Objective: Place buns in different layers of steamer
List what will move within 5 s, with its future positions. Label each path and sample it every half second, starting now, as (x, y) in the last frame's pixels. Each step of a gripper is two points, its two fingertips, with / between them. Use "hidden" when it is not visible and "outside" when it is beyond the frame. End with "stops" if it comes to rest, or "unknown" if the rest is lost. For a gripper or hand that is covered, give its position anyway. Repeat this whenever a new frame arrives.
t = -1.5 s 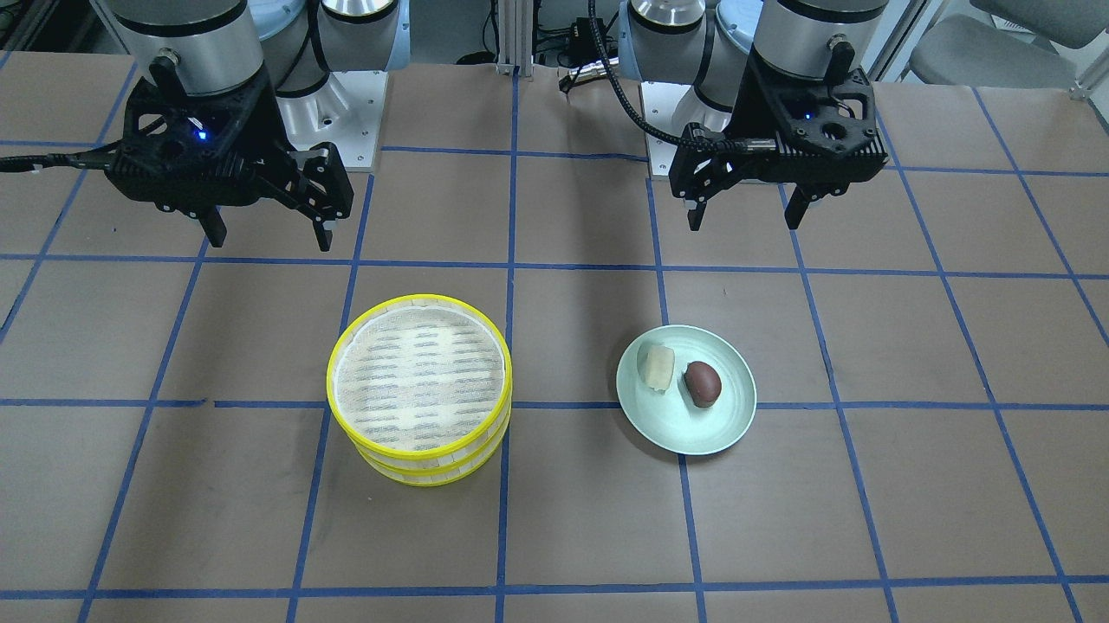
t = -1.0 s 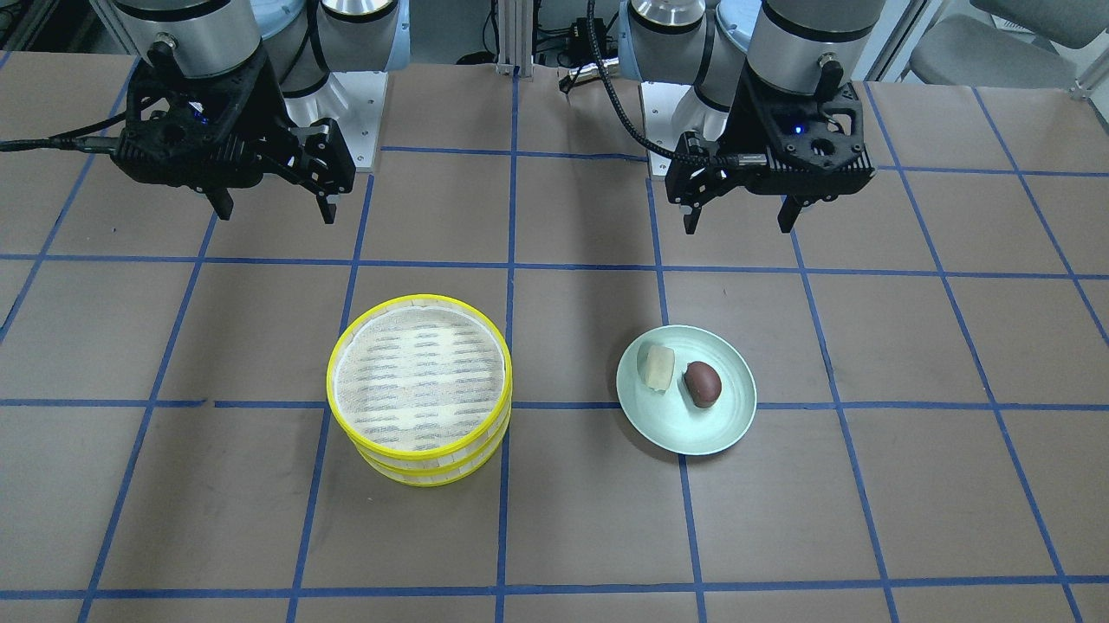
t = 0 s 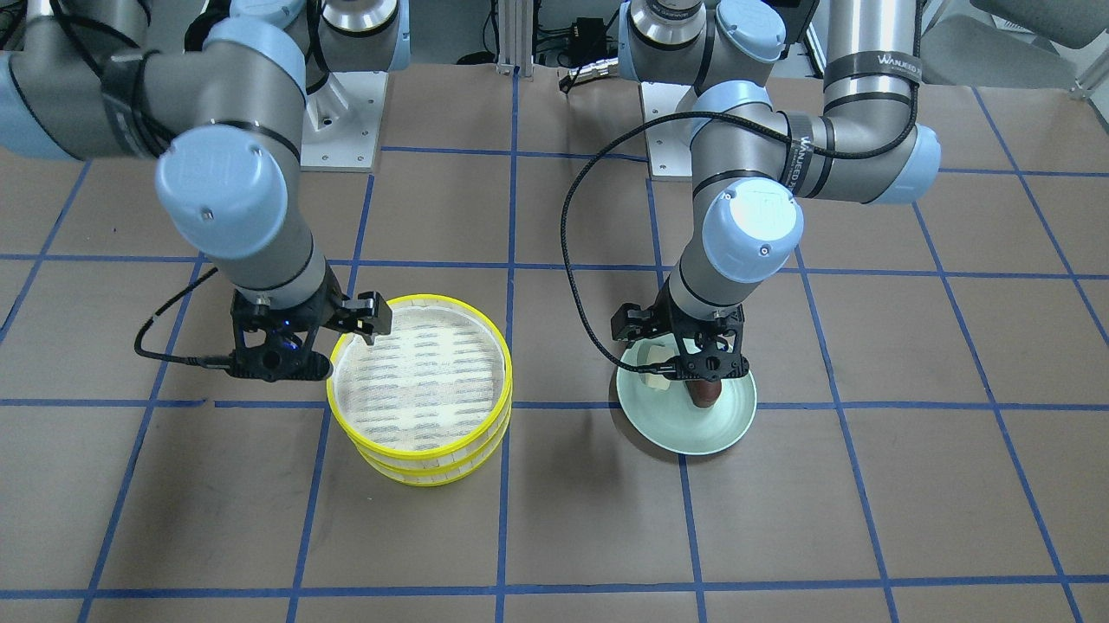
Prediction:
upper yellow steamer layer: (419, 382) (411, 387) (403, 393) (393, 397) (377, 400) (369, 400) (380, 396) (379, 388) (290, 345) (253, 329) (235, 322)
lower yellow steamer layer: (423, 403) (415, 408) (408, 413) (399, 418) (385, 420) (376, 422) stops
white bun: (657, 365) (655, 366) (653, 368) (652, 369) (654, 371) (659, 374) (672, 378) (674, 380) (601, 364) (537, 362) (477, 365)
robot's left gripper: (693, 339)/(630, 342) (682, 355)/(625, 358) (677, 360)/(623, 363) (667, 364)/(632, 366) (660, 369)/(652, 369) (674, 377)/(670, 377) (701, 377)/(696, 376) (690, 367)/(684, 367) (618, 354)/(612, 355) (502, 347)/(497, 348) (424, 354)/(419, 355)
robot's right gripper: (369, 335)/(295, 333) (372, 376)/(321, 375) (345, 378)/(339, 378) (303, 385)/(296, 384) (285, 385)/(279, 384) (289, 385)/(283, 385) (322, 383)/(315, 383) (296, 374)/(289, 373) (201, 325)/(193, 324) (128, 306)/(120, 305) (123, 303)/(116, 302)

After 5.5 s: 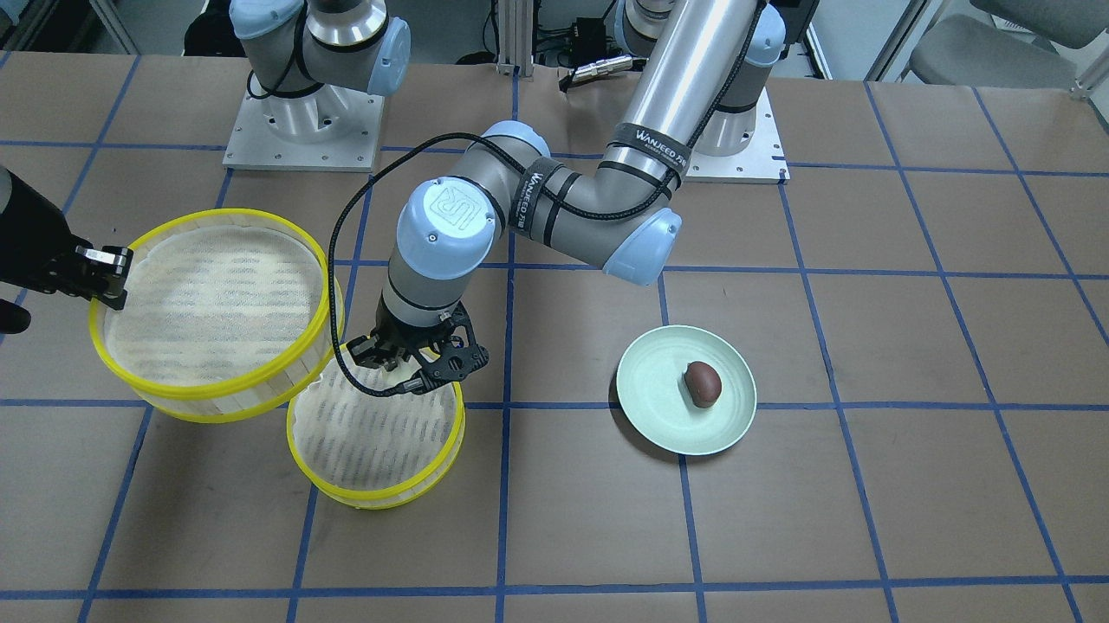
upper yellow steamer layer: (217, 315) (217, 315) (214, 317) (226, 347) (284, 395) (339, 412) (359, 408) (363, 404) (378, 402) (394, 400) (395, 400)
lower yellow steamer layer: (376, 422) (376, 422) (376, 422) (376, 422) (376, 422) (376, 422) (376, 422) (376, 422) (387, 421) (399, 419) (400, 419)
robot's left gripper: (399, 361)/(389, 365) (412, 357)/(375, 372) (433, 356)/(374, 377) (527, 378)/(463, 393) (657, 389)/(591, 391) (712, 386)/(650, 383) (718, 382)/(658, 379) (716, 381)/(670, 379) (705, 383)/(691, 382) (711, 389)/(701, 388) (712, 379)/(703, 379)
robot's right gripper: (124, 302)/(116, 302) (123, 302)/(116, 302) (121, 302)/(114, 302) (130, 325)/(123, 324) (210, 389)/(203, 389) (262, 401)/(255, 401) (278, 401)/(272, 401) (282, 402)/(276, 402) (291, 400)/(284, 400) (315, 394)/(309, 394) (311, 367)/(253, 366)

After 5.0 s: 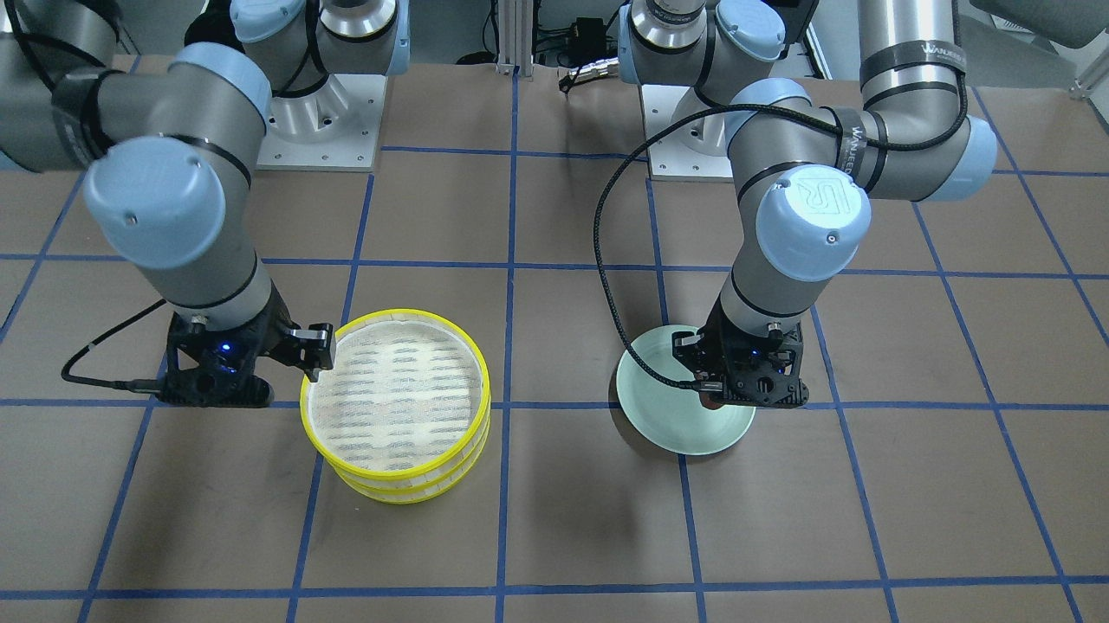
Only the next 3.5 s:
brown bun: (710, 389) (603, 362) (513, 350) (455, 368) (396, 385) (397, 382) (407, 376) (418, 370)
robot's left gripper: (715, 381)/(706, 380) (624, 355)/(614, 355) (503, 335)/(495, 337) (449, 346)/(440, 347) (463, 346)/(423, 355) (543, 340)/(470, 350) (721, 320)/(643, 323) (790, 233)/(708, 238)
robot's right gripper: (313, 373)/(260, 372) (289, 277)/(195, 272) (290, 226)/(195, 222) (302, 221)/(209, 220) stops

